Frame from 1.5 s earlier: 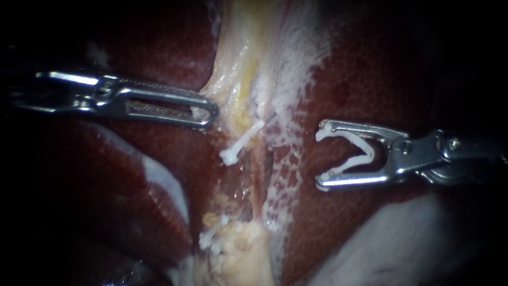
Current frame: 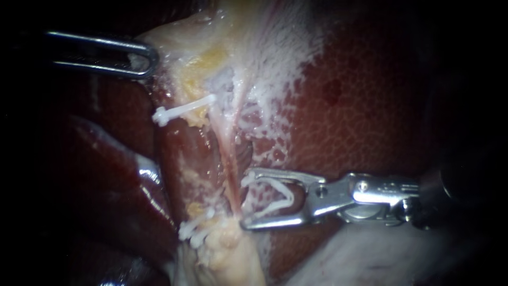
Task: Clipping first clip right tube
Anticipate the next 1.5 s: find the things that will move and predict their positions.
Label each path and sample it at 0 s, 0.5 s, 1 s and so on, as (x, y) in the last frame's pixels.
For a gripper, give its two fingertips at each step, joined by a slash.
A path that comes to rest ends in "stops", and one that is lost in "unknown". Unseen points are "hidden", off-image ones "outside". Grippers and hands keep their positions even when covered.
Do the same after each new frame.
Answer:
white surgical clip: (268, 197) (250, 209) (239, 216) (237, 217)
right gripper: (248, 172)/(241, 226) (231, 185)/(223, 239) (219, 198)/(211, 241) (214, 209)/(208, 227)

